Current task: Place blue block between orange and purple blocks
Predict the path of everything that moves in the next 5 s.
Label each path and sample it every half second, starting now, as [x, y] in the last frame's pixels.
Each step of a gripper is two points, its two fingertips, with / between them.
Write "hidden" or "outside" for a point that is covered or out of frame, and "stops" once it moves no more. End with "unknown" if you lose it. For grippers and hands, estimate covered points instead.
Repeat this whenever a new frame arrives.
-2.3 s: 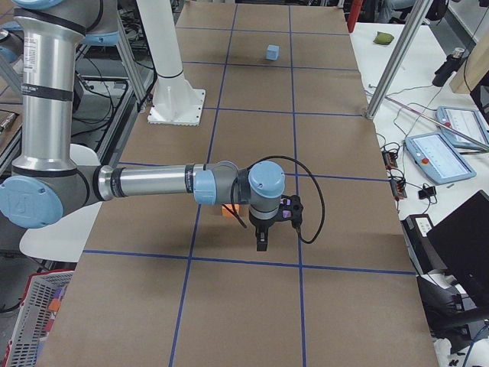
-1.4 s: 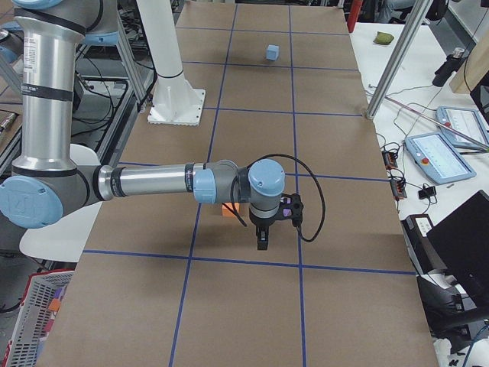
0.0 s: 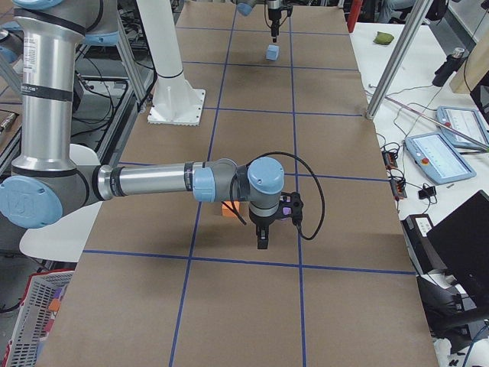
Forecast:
light blue block: [273, 53] [273, 53] [273, 52] [272, 49] [273, 52] [274, 63] [274, 96] [275, 100] [275, 104] stops
robot's left gripper: [277, 39]/[274, 46] [275, 47]/[272, 54] [276, 52]/[273, 60] [275, 53]/[274, 57] [279, 44]/[279, 48] [277, 66]/[278, 70] [276, 99]/[278, 104] [277, 106]/[279, 112] [278, 106]/[279, 113] [279, 101]/[280, 109] [289, 80]/[292, 89]
robot's right gripper: [261, 218]/[262, 244] [261, 218]/[262, 244] [261, 218]/[262, 244] [262, 216]/[263, 243] [265, 210]/[267, 236] [266, 209]/[268, 236] [268, 204]/[271, 230] [284, 165]/[284, 190] [292, 137]/[290, 160] [294, 120]/[292, 142] [291, 101]/[288, 120]

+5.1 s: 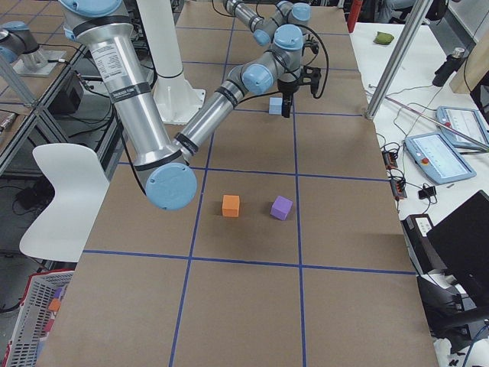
light blue block: [276, 106] [276, 106] [276, 106] [276, 106] [276, 106] [275, 102] [272, 95] [270, 88] [270, 110] [271, 144] [273, 177]
robot's left gripper: [290, 76]/[293, 84] [295, 46]/[295, 53] [300, 23]/[297, 31] [301, 18]/[298, 27] [301, 18]/[298, 27] [300, 19]/[298, 27] [300, 19]/[298, 27] [300, 19]/[298, 27] [295, 14]/[292, 21] [293, 10]/[289, 17] [294, 9]/[290, 17]
robot's right gripper: [289, 97]/[286, 116] [277, 77]/[274, 91] [274, 79]/[273, 91] [276, 91]/[276, 102] [276, 97]/[276, 108] [275, 101]/[277, 111] [276, 100]/[277, 107] [271, 86]/[271, 93] [272, 105]/[274, 112] [278, 141]/[280, 150] [275, 174]/[276, 185]

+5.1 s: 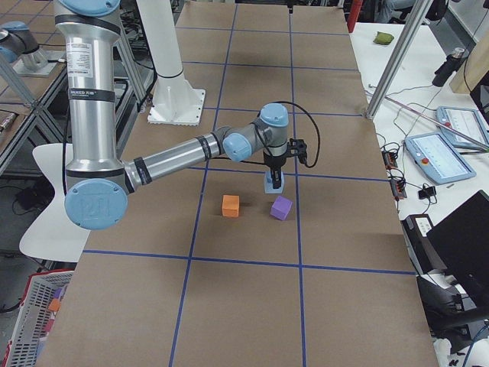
light blue block: [274, 182] [274, 189] [268, 194] [261, 198] [257, 201] [256, 202] [256, 204] [255, 205] hidden hidden hidden
robot's left gripper: [294, 9]/[290, 17] [295, 9]/[291, 17] [296, 9]/[292, 17] [296, 9]/[292, 17] [296, 9]/[292, 17] [296, 8]/[292, 16] [296, 8]/[292, 16] [296, 8]/[292, 16] [296, 8]/[292, 16] [294, 4]/[289, 12] outside/[274, 2]
robot's right gripper: [275, 177]/[276, 187] [275, 185]/[276, 196] [268, 189]/[269, 199] [262, 193]/[262, 203] [259, 198]/[260, 208] [257, 198]/[258, 208] [258, 200]/[259, 210] [259, 193]/[261, 211] [268, 185]/[270, 204] [270, 208]/[276, 231] [260, 227]/[263, 256]

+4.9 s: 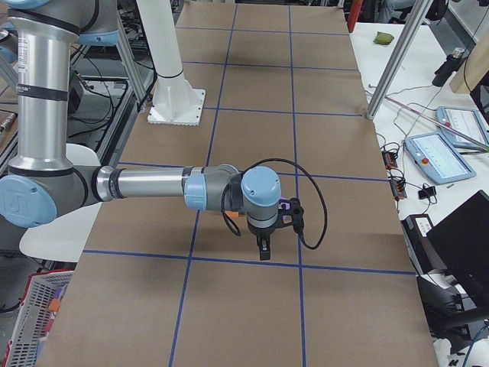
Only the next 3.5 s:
robot's right gripper: [261, 226]/[264, 254] [255, 233]/[257, 261] [257, 230]/[257, 259] [255, 230]/[253, 258] [253, 232]/[251, 261] [253, 231]/[252, 260] stops

